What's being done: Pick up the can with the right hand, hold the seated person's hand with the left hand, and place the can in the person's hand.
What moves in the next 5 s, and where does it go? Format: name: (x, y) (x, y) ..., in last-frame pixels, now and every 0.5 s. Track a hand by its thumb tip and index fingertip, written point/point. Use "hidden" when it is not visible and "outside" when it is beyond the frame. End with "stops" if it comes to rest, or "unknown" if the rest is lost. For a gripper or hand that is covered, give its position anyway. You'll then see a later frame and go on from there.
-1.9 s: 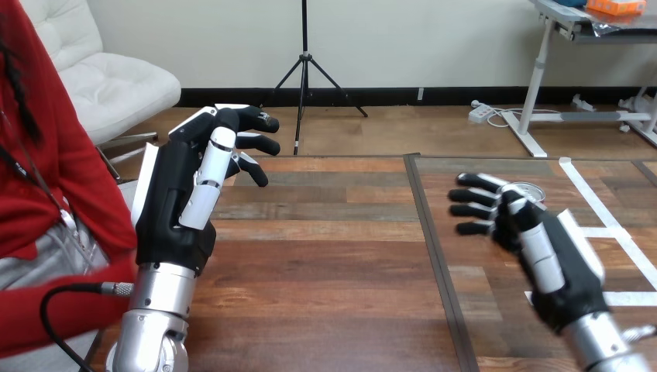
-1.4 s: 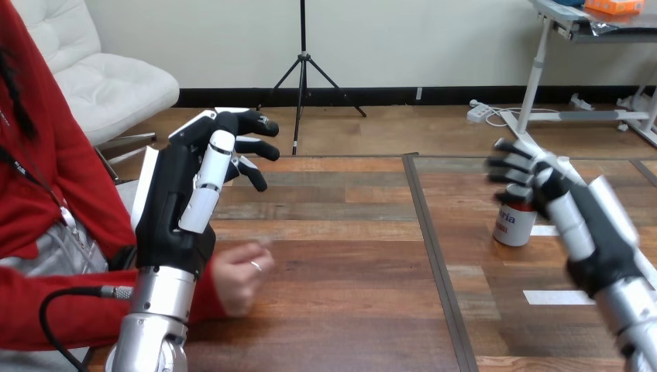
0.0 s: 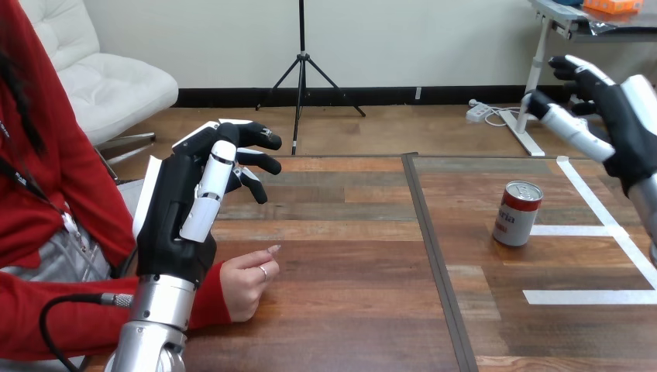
left robot hand: (229, 125)/(280, 143) (229, 125)/(280, 144) (229, 125)/(280, 145) (227, 125)/(279, 145) (224, 126)/(276, 146) (221, 128)/(273, 147) (218, 129)/(270, 147) stops
right robot hand: (528, 99)/(550, 62) (513, 123)/(544, 87) (498, 147)/(538, 112) (488, 162)/(533, 132) (472, 182)/(515, 156) (467, 189)/(510, 165) (465, 193)/(508, 170) (464, 197)/(506, 175) (467, 208)/(504, 180) (471, 216)/(503, 184) (471, 222)/(502, 187)

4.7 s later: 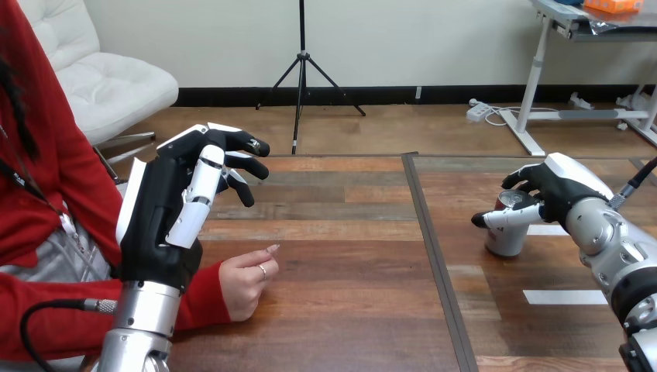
red and silver soda can: (510, 223) (510, 223) (510, 223) (510, 223) (509, 226) (507, 233) (506, 237) (506, 237) (506, 237) (503, 234) (504, 231)
right robot hand: (472, 220)/(503, 186) (470, 223)/(502, 188) (473, 228)/(504, 189) (475, 230)/(503, 191) (486, 233)/(501, 194) (487, 230)/(500, 200) (486, 231)/(501, 203) (486, 232)/(501, 203) (486, 232)/(501, 203) (483, 231)/(498, 201) (484, 227)/(499, 196)

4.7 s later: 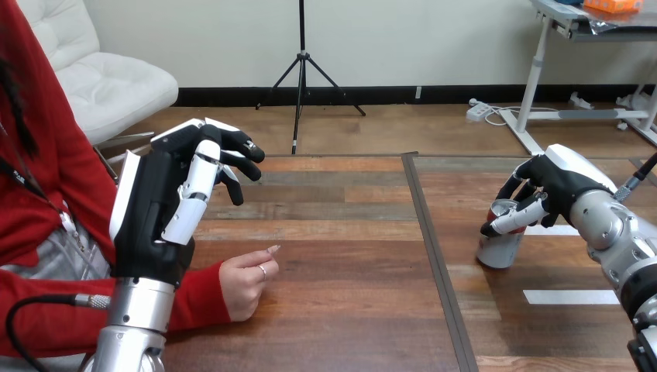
red and silver soda can: (502, 233) (506, 229) (506, 227) (502, 227) (499, 223) stops
left robot hand: (211, 126)/(262, 157) (211, 126)/(262, 157) (221, 132)/(266, 160) (251, 162)/(275, 166) (284, 210)/(280, 169) (295, 261)/(289, 174) (286, 278)/(287, 183) (266, 285)/(270, 192) (245, 291)/(251, 201) (239, 296)/(244, 211) (230, 304)/(234, 220)
right robot hand: (481, 230)/(497, 199) (485, 225)/(500, 194) (486, 223)/(500, 192) (483, 223)/(496, 192) (480, 220)/(492, 189) stops

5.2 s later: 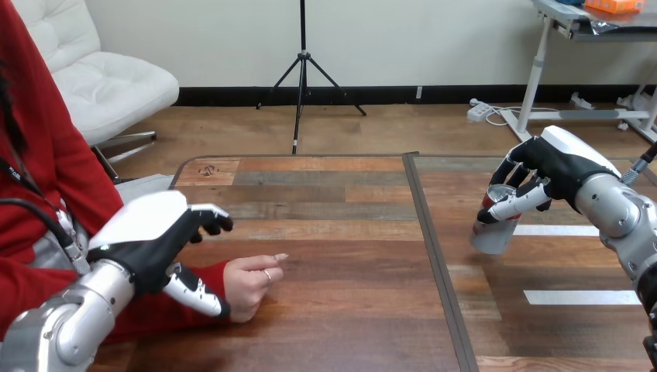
left robot hand: (228, 310)/(230, 227) (225, 328)/(231, 247) (229, 338)/(234, 255) (228, 341)/(233, 258) (224, 334)/(226, 252) (217, 324)/(219, 242) (211, 318)/(214, 242) (212, 313)/(215, 247) (215, 309)/(218, 250) (217, 307)/(217, 248) (220, 304)/(218, 246)
human hand with ring: (287, 256)/(281, 271) (295, 260)/(287, 275) (300, 265)/(291, 279) (302, 269)/(293, 282) (307, 272)/(296, 284) (310, 273)/(299, 285) (311, 273)/(300, 286) (313, 273)/(301, 286) (313, 274)/(302, 286) (315, 270)/(304, 283) (316, 264)/(305, 277)

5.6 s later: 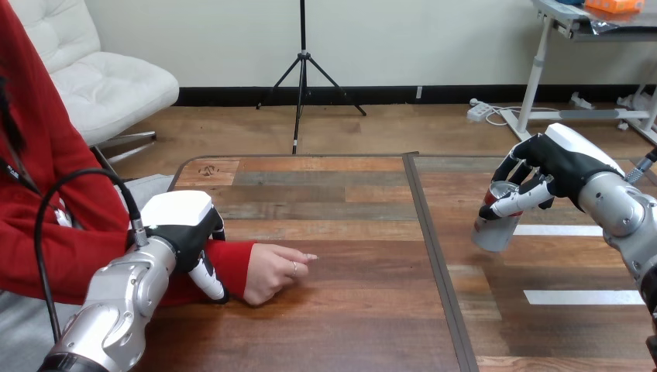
left robot hand: (225, 299)/(221, 244) (229, 296)/(221, 243) (228, 298)/(218, 244) (227, 300)/(215, 245) (227, 303)/(212, 246) (225, 305)/(212, 249) (226, 301)/(211, 246) (228, 293)/(213, 239) (230, 285)/(214, 230) (233, 282)/(219, 225) (235, 279)/(224, 222)
human hand with ring: (317, 257)/(307, 269) (316, 250)/(307, 263) (313, 248)/(304, 261) (310, 245)/(302, 259) (307, 244)/(300, 258) (307, 246)/(300, 261) (309, 243)/(301, 257) (310, 235)/(308, 249) (312, 226)/(317, 241) (316, 223)/(327, 243) (320, 223)/(339, 247)

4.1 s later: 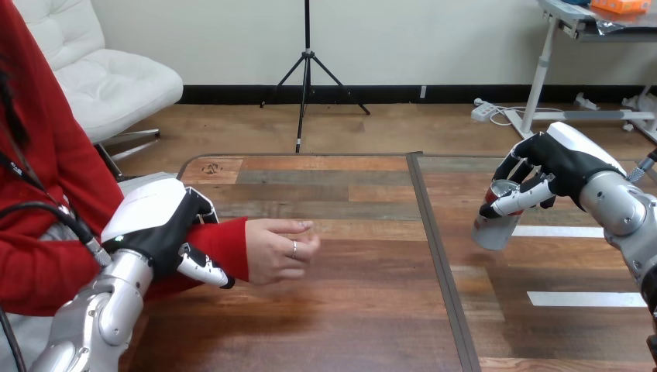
red and silver soda can: (499, 215) (499, 215) (499, 215) (499, 215) (499, 215) (499, 215) (499, 215) (499, 215) (486, 212) (472, 209) (459, 207)
left robot hand: (231, 284)/(215, 228) (233, 281)/(220, 225) (236, 279)/(225, 221) (238, 277)/(229, 218) (240, 274)/(233, 215) (241, 272)/(236, 213) (239, 276)/(234, 217) stops
right robot hand: (480, 211)/(493, 180) (481, 211)/(493, 180) (481, 211)/(494, 180) (481, 211)/(494, 180) (481, 211)/(493, 180) (480, 211)/(493, 180) (480, 211)/(493, 180) (480, 211)/(493, 180) (467, 209)/(480, 177) (454, 207)/(467, 175) (441, 204)/(454, 173)
human hand with ring: (312, 224)/(318, 239) (316, 223)/(330, 243) (321, 222)/(341, 247) (324, 221)/(348, 248) (325, 220)/(347, 244) (326, 219)/(347, 239) (324, 223)/(341, 240) (320, 226)/(336, 238) (321, 225)/(334, 236) (322, 225)/(333, 234) (322, 224)/(332, 231)

